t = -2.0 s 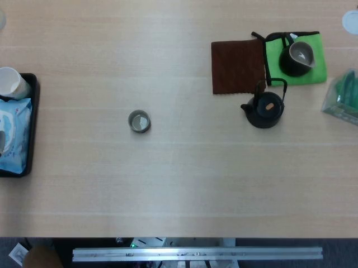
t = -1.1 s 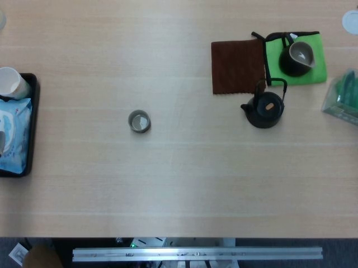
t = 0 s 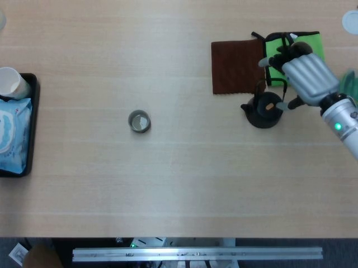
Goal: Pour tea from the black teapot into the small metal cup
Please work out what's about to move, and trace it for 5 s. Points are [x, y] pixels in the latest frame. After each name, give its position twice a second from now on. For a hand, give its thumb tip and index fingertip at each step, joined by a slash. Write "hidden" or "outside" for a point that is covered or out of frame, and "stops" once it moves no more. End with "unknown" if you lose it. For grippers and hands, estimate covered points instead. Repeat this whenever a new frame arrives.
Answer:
right robot hand: [277, 105]/[260, 64] [266, 103]/[248, 65] [266, 109]/[248, 72] [268, 120]/[249, 81] [279, 134]/[258, 94] [284, 137]/[268, 104] [280, 144]/[266, 112] [275, 148]/[263, 119] [275, 155]/[264, 124] [272, 155]/[267, 137] [262, 150]/[268, 140]

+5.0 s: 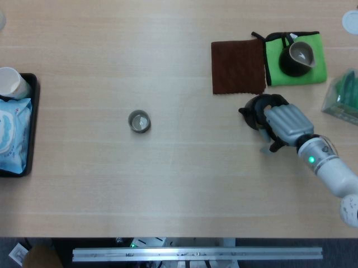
black teapot: [262, 113] [256, 108] [249, 108] [248, 110] [252, 107] [252, 112] [256, 107] [255, 108] [265, 99] [267, 96] [276, 92]
left robot hand: outside outside outside outside outside outside outside outside outside [39, 143]/[45, 103] [91, 141]/[106, 104]
right robot hand: [261, 150]/[268, 140] [256, 135]/[268, 125] [251, 124]/[265, 113] [250, 118]/[267, 107] [251, 118]/[273, 107] [253, 119]/[277, 108] [246, 115]/[277, 106] [246, 107]/[276, 106] [253, 97]/[277, 104] [257, 92]/[281, 100] [267, 87]/[291, 95]

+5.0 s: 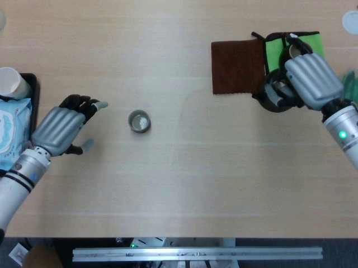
black teapot: [276, 92] [278, 91] [282, 91] [284, 90] [285, 91] [287, 89] [292, 88] [295, 88] [290, 91] [272, 97] [253, 103]
small metal cup: [139, 122] [139, 122] [140, 121] [141, 120] [145, 119] [168, 120] [186, 127] [188, 129] stops
left robot hand: [91, 141]/[106, 104] [120, 138]/[133, 104] [131, 134]/[143, 106] [137, 131]/[146, 107] [140, 130]/[149, 107] [163, 131]/[172, 108] [180, 138]/[190, 114] [182, 139]/[193, 112] [174, 135]/[190, 95] [137, 115]/[147, 70] [82, 107]/[83, 57]
right robot hand: [267, 87]/[291, 95] [269, 85]/[293, 94] [274, 84]/[298, 94] [276, 84]/[301, 93] [277, 85]/[302, 93] [279, 83]/[304, 92] [284, 82]/[310, 91] [288, 80]/[312, 90] [282, 85]/[307, 93] [262, 94]/[287, 101] [242, 101]/[265, 107]

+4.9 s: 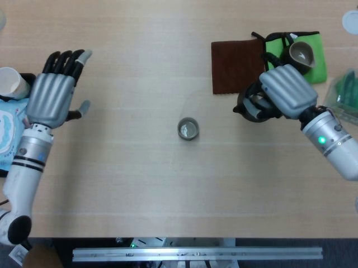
black teapot: [257, 102] [240, 107] [223, 104] [209, 104] [205, 105] [203, 105] [204, 106] [207, 108] [215, 109] [239, 111] [257, 116]
left robot hand: [88, 102]/[91, 52] [57, 128]/[53, 77] [40, 140]/[30, 87] [36, 140]/[25, 87] [37, 141]/[26, 87] [38, 141]/[26, 87] [40, 141]/[28, 88] [43, 142]/[32, 89] [49, 142]/[41, 90] [54, 144]/[48, 92] [57, 146]/[52, 94]
right robot hand: [245, 100]/[268, 106] [228, 105]/[249, 111] [207, 107]/[228, 110] [191, 111]/[210, 111] [188, 113]/[206, 112] [186, 114]/[204, 112] [187, 115]/[205, 113] [189, 116]/[209, 115] [200, 112]/[220, 115] [228, 111]/[248, 116] [245, 116]/[265, 121]

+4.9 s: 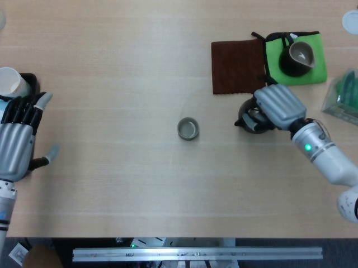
black teapot: [256, 115] [258, 119] [259, 123] [258, 124] stops
left robot hand: [57, 146]/[51, 94] [58, 148]/[53, 97] [59, 150]/[54, 99] [61, 150]/[57, 100] [63, 150]/[59, 99] [63, 150]/[60, 99] [64, 151]/[60, 100] [64, 151]/[61, 100] [65, 151]/[62, 100] [60, 148]/[56, 96] [48, 139]/[43, 88]
right robot hand: [244, 115]/[265, 120] [247, 120]/[267, 124] [249, 124]/[268, 128] [250, 130]/[266, 130] [249, 141]/[264, 132] [251, 142]/[261, 131] [251, 143]/[255, 125] [253, 144]/[252, 120] [256, 144]/[248, 113] [276, 132]/[263, 86] [304, 118]/[293, 59]

